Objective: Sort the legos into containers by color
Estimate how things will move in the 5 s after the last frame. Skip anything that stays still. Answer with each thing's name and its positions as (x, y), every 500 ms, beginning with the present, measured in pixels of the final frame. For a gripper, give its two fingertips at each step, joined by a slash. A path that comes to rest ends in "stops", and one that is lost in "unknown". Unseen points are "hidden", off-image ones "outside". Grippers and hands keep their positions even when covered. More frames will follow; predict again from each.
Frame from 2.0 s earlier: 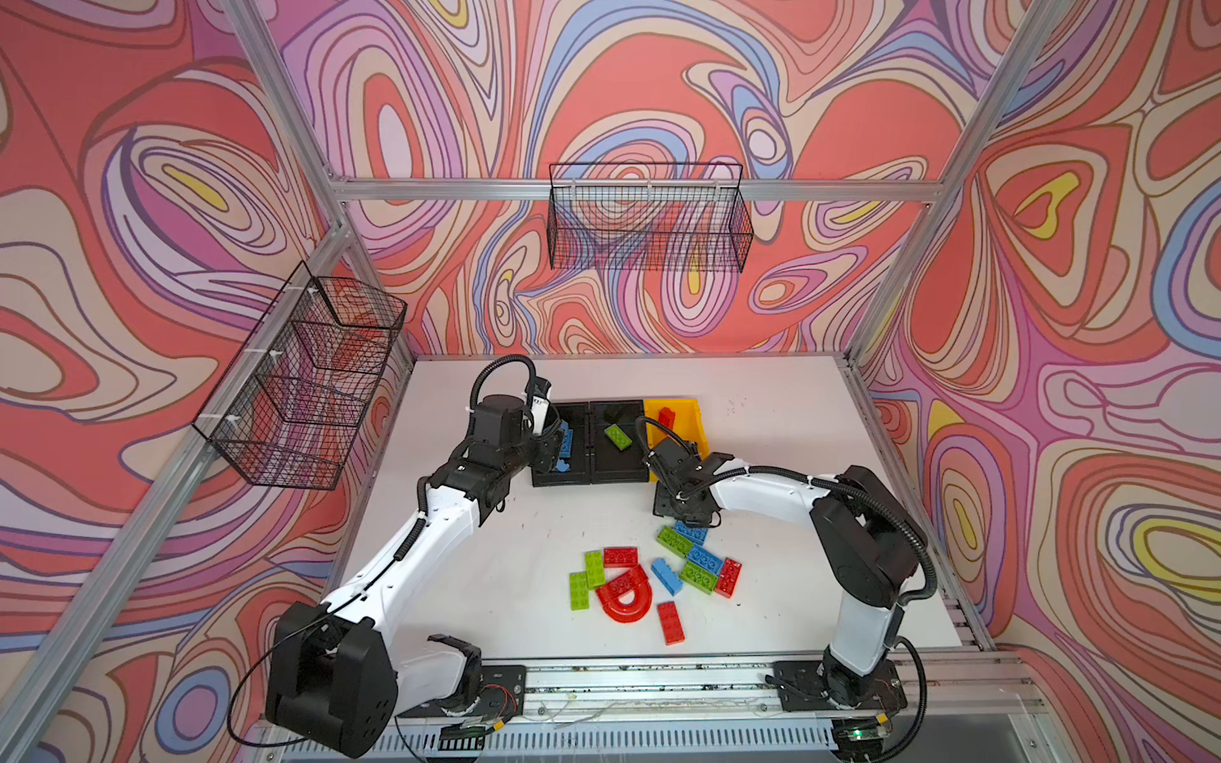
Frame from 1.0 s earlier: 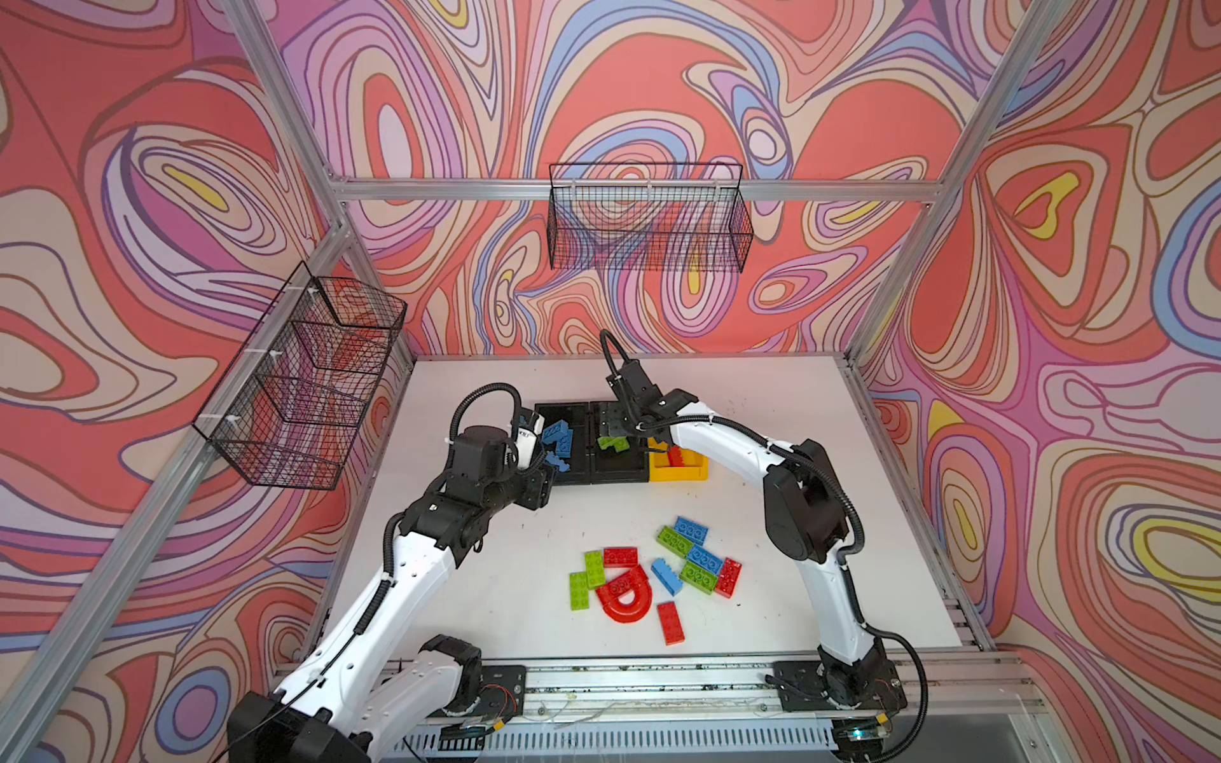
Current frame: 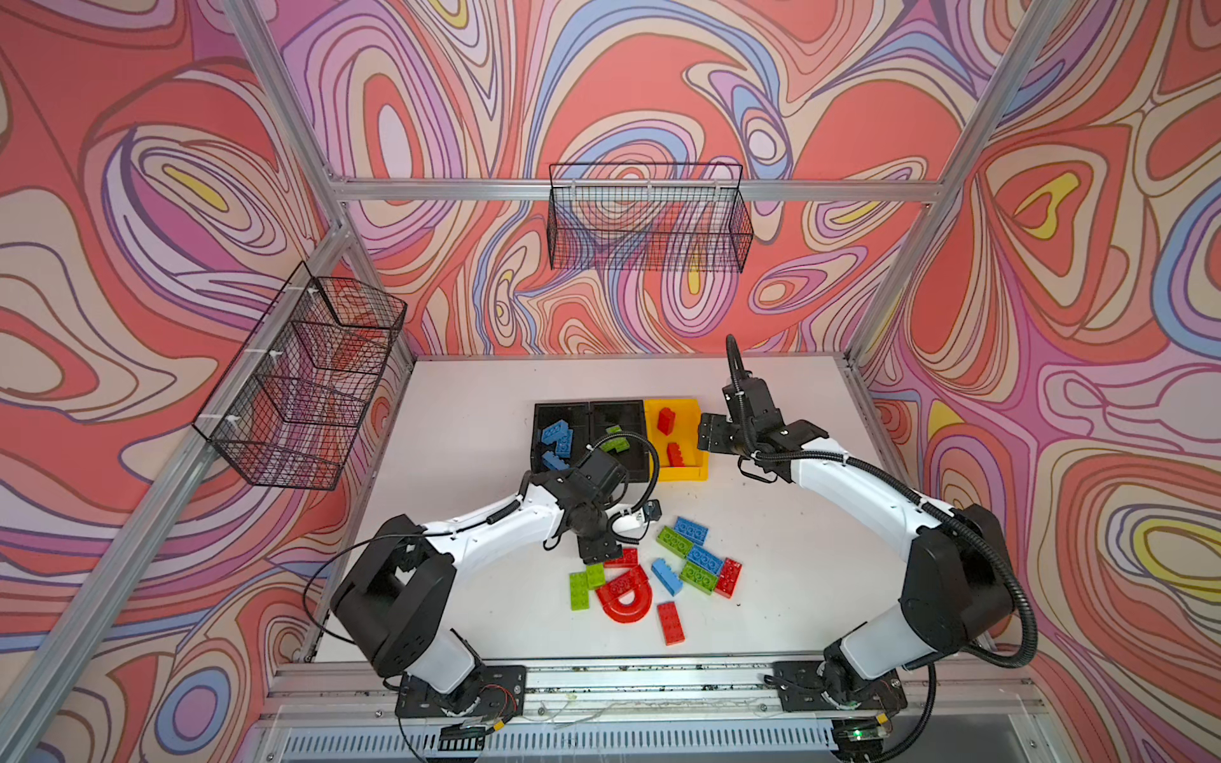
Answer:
red rectangular brick: (620, 557) (620, 557) (620, 557) (620, 557) hidden hidden hidden (674, 435) stops
robot's left gripper: (611, 522)/(616, 556) (617, 527)/(617, 561) (621, 537)/(620, 569) (619, 541)/(619, 566) (626, 537)/(627, 550) (671, 429)/(678, 441) (668, 415)/(684, 431) (619, 398)/(645, 413) (541, 457)/(570, 463) (489, 478)/(519, 472) (493, 478)/(522, 471)
robot's right gripper: (700, 428)/(737, 432) (721, 427)/(758, 433) (724, 432)/(762, 438) (727, 432)/(765, 439) (732, 435)/(770, 442) (733, 449)/(771, 455) (730, 462)/(767, 466) (696, 495)/(731, 488) (629, 530)/(657, 510) (590, 570)/(617, 552) (587, 562)/(606, 554)

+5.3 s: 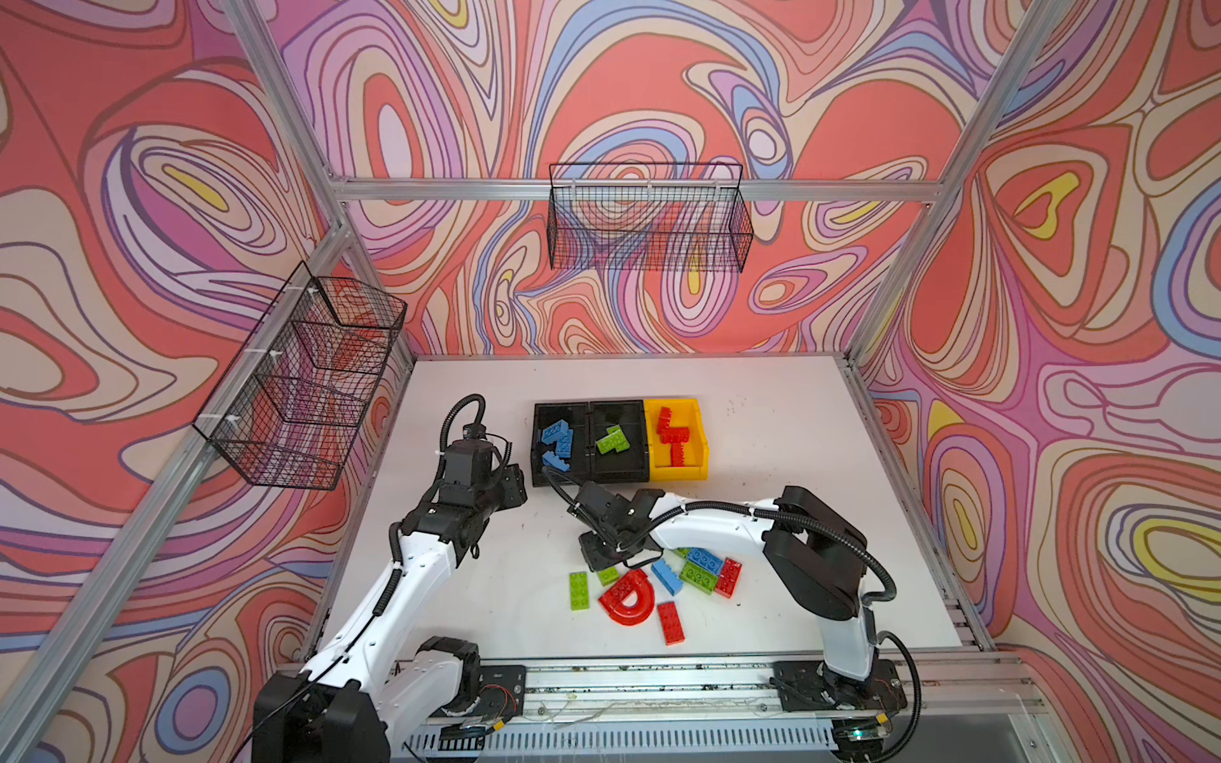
green rectangular brick: (605, 568) (621, 481) (628, 447) stops
green rectangular brick: (578, 591) (578, 591) (578, 591) (578, 591) (578, 591) (578, 590) (576, 584) (582, 536) (591, 503) (601, 471) (605, 458)
robot's left gripper: (494, 481)/(522, 475) (493, 489)/(521, 482) (517, 528)/(547, 524) (539, 557)/(572, 554) (557, 579)/(590, 578) (566, 590)/(591, 586) (570, 579)/(583, 577) (576, 529)/(589, 528) (617, 445)/(629, 446) (607, 425)/(633, 428) (565, 392)/(597, 393)
robot's right gripper: (591, 557)/(603, 553) (617, 460)/(628, 460) (610, 414)/(630, 412) (629, 404)/(657, 403) (672, 412)/(700, 413) (688, 413)/(717, 415) (692, 418)/(720, 420) (696, 418)/(725, 421) (703, 416)/(732, 419) (705, 448)/(737, 449) (680, 500)/(718, 506)

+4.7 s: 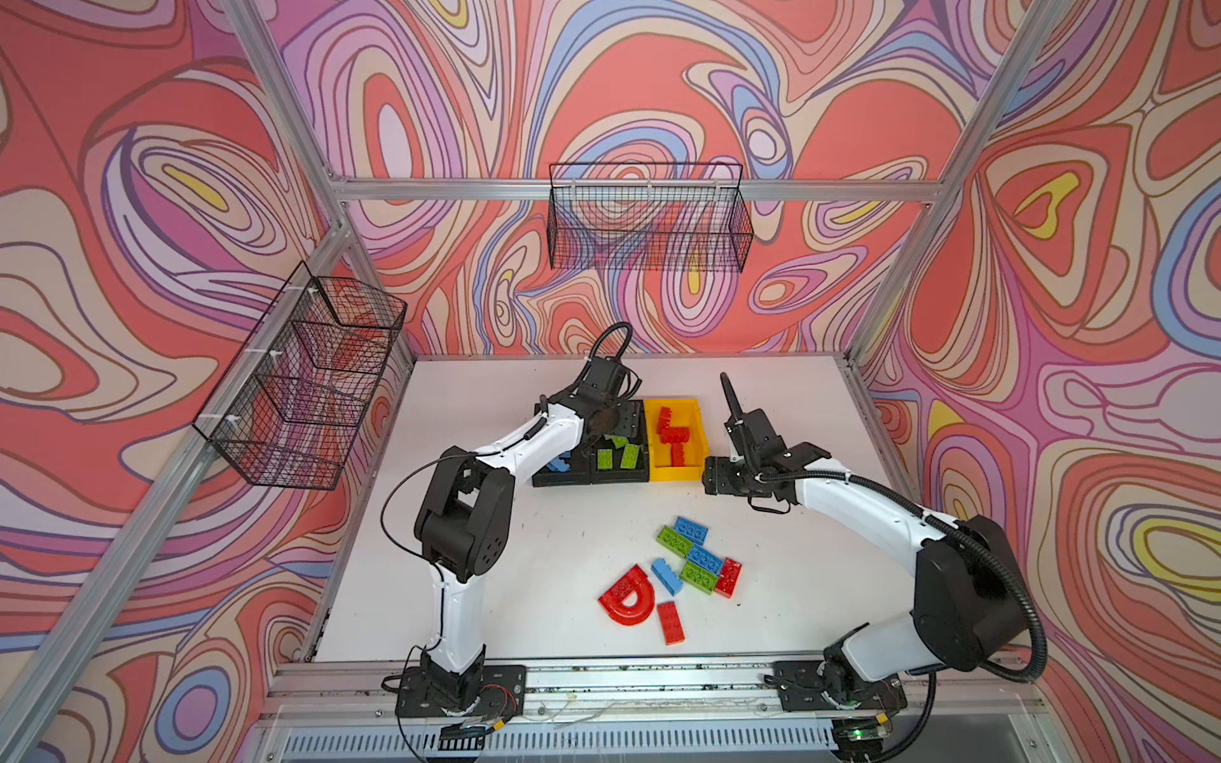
blue rectangular brick: (691, 530) (691, 530) (691, 530) hidden hidden hidden (557, 444) stops
robot's left gripper: (606, 415)/(635, 419) (521, 394)/(555, 393) (522, 413)/(554, 412) (528, 414)/(558, 413) (522, 422)/(552, 420) (500, 482)/(531, 478) (497, 494)/(527, 490) (535, 494)/(566, 501) (601, 544)/(629, 572) (615, 565)/(638, 595) (614, 578)/(629, 597)
robot's right gripper: (702, 479)/(737, 481) (677, 509)/(720, 521) (675, 522)/(713, 537) (674, 520)/(702, 531) (638, 455)/(666, 462) (568, 410)/(594, 414) (540, 415)/(571, 418) (590, 399)/(626, 403) (694, 402)/(732, 413) (725, 399)/(763, 412) (730, 404)/(768, 418)

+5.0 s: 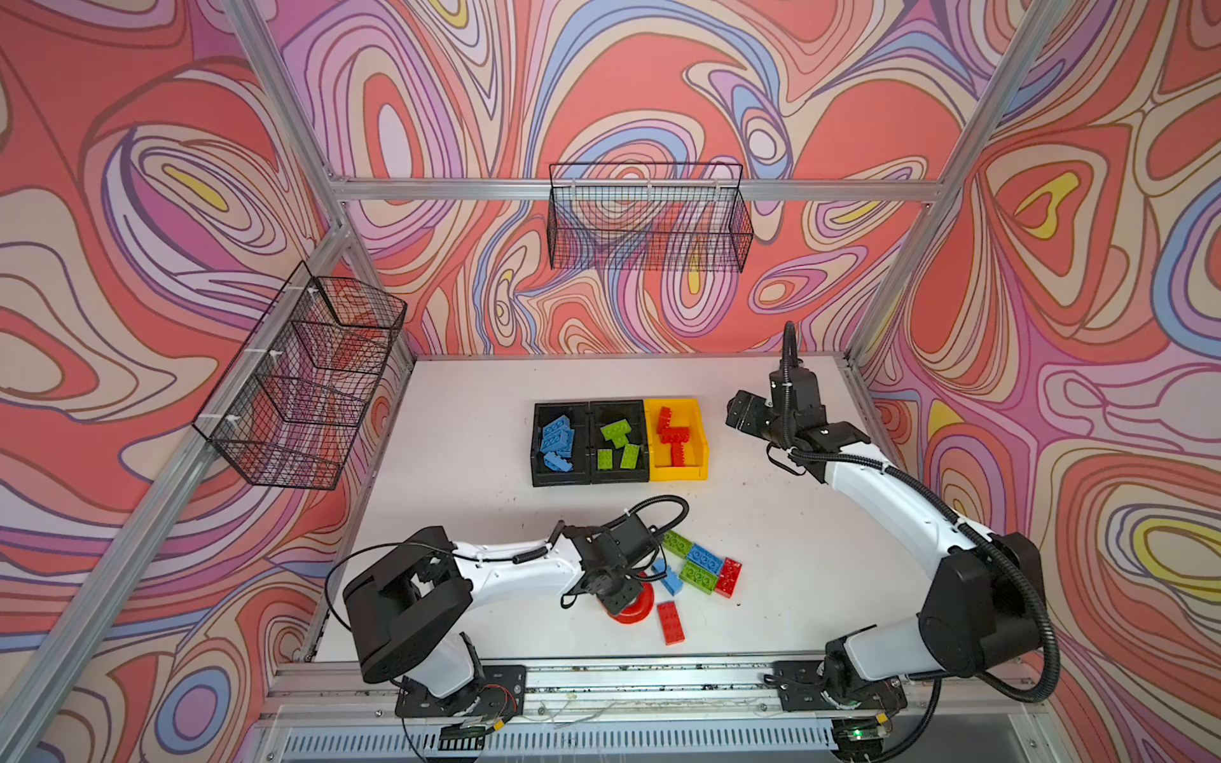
red arch piece: (628, 595) (649, 521) (670, 462) (678, 445) stops
green rectangular brick: (675, 542) (675, 542) (675, 542) (675, 542) (675, 542) (675, 542) (675, 542) (674, 540) (659, 518) hidden hidden
robot's left gripper: (614, 578)/(629, 597) (635, 546)/(646, 558) (661, 432)/(673, 440) (658, 415)/(684, 428) (604, 373)/(636, 383) (555, 426)/(586, 437) stops
robot's right gripper: (730, 404)/(768, 418) (740, 405)/(777, 420) (748, 400)/(786, 415) (747, 405)/(784, 420) (729, 443)/(767, 451) (678, 541)/(713, 531) (660, 542)/(689, 526) (665, 539)/(681, 530) (651, 507)/(666, 499) (645, 524)/(677, 509) (639, 518)/(659, 508)

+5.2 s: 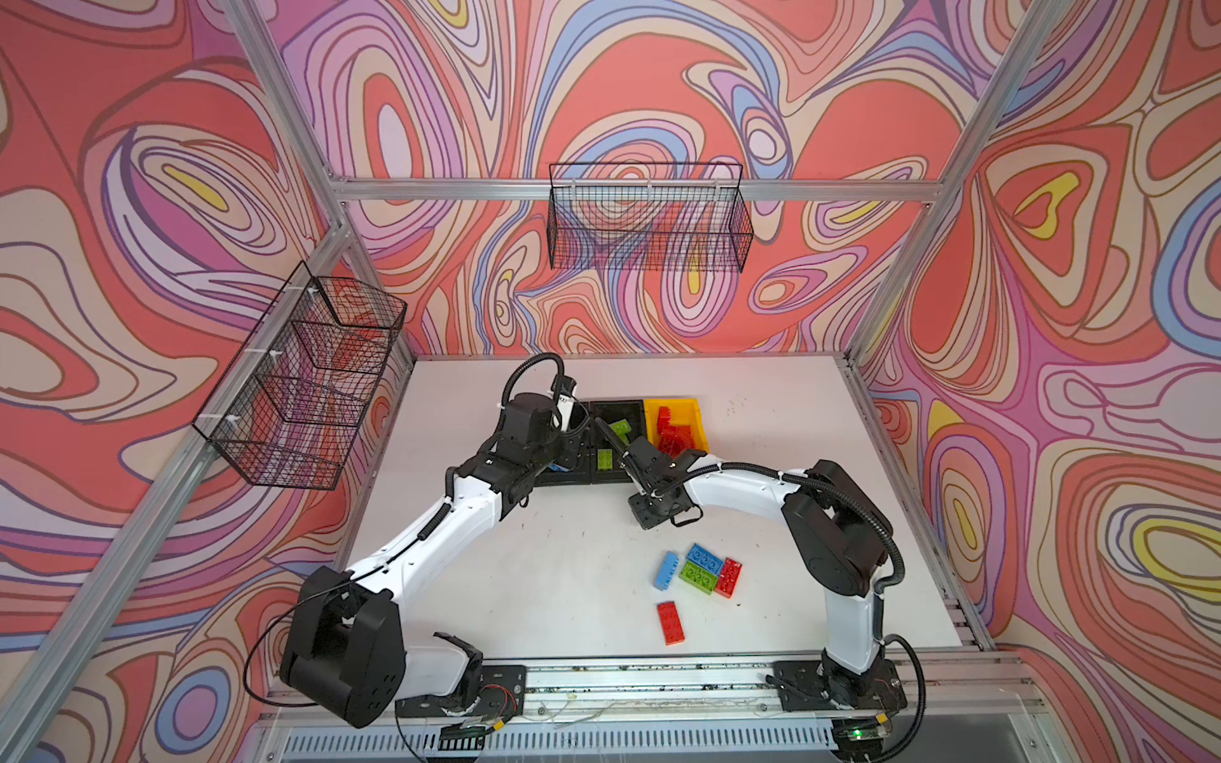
narrow light blue brick: (666, 570) (666, 570) (666, 570) (666, 570) (666, 570) hidden hidden hidden hidden (546, 458) (546, 458)
robot's left gripper: (559, 419)/(589, 431) (557, 419)/(587, 429) (546, 450)/(579, 464) (617, 509)/(645, 535) (655, 536)/(680, 561) (655, 561)/(675, 583) (654, 563)/(661, 570) (595, 479)/(604, 482) (551, 436)/(566, 437) (537, 424)/(568, 426) (544, 416)/(573, 419)
robot's right gripper: (643, 516)/(656, 509) (619, 451)/(631, 447) (608, 428)/(638, 421) (696, 408)/(729, 410) (715, 415)/(748, 419) (723, 430)/(756, 435) (726, 434)/(758, 438) (720, 442)/(751, 446) (701, 460)/(731, 460) (720, 518)/(755, 518) (723, 565)/(757, 575)

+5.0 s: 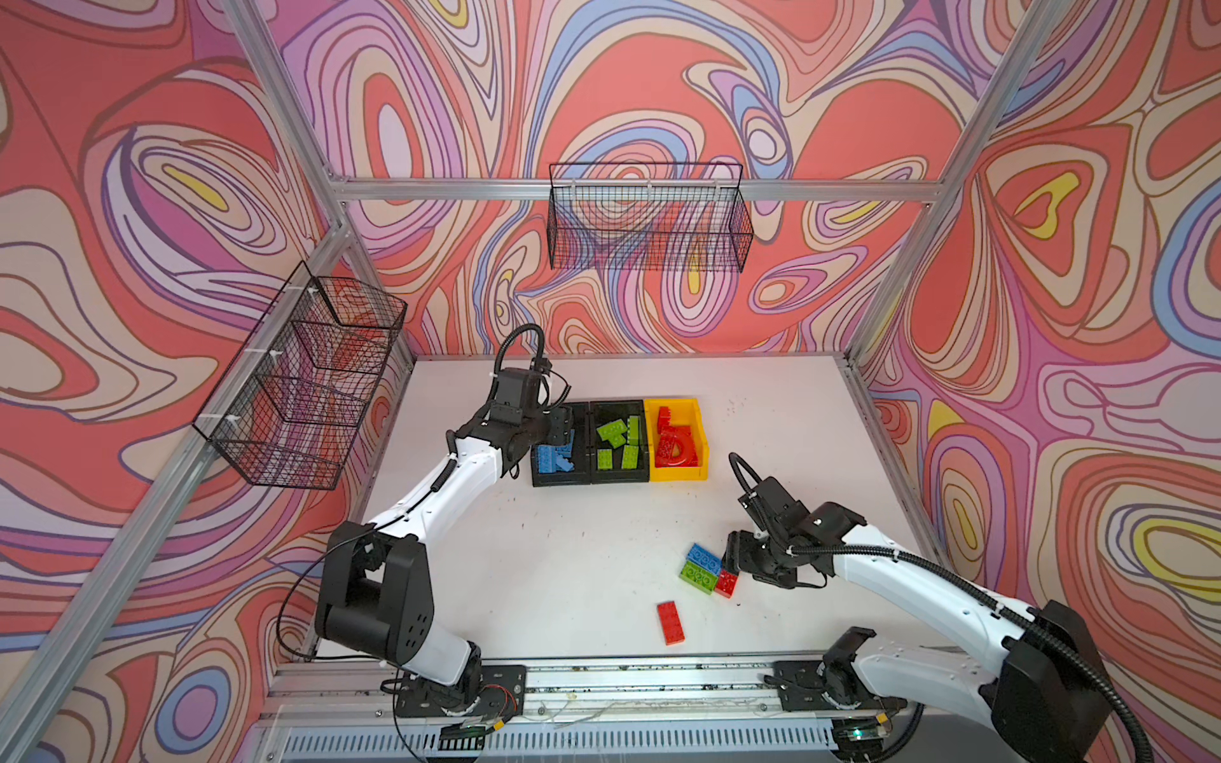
red rectangular brick: (729, 576) (729, 576) (730, 576) (731, 575) (733, 572) (733, 572) (733, 572) (735, 567) (721, 486) (702, 459) (687, 437)
robot's left gripper: (544, 416)/(573, 419) (547, 416)/(574, 419) (548, 417)/(574, 420) (549, 417)/(574, 420) (549, 417)/(574, 420) (551, 418)/(575, 421) (552, 418)/(575, 421) (552, 418)/(575, 420) (548, 417)/(572, 420) (553, 486)/(585, 495) (607, 532)/(641, 549)
robot's right gripper: (723, 565)/(757, 575) (720, 576)/(749, 586) (724, 575)/(744, 582) (731, 568)/(745, 573) (723, 542)/(746, 551) (724, 564)/(749, 573) (722, 569)/(744, 577) (725, 561)/(739, 567) (712, 480)/(724, 485) (673, 413)/(694, 416) (689, 414)/(719, 418)

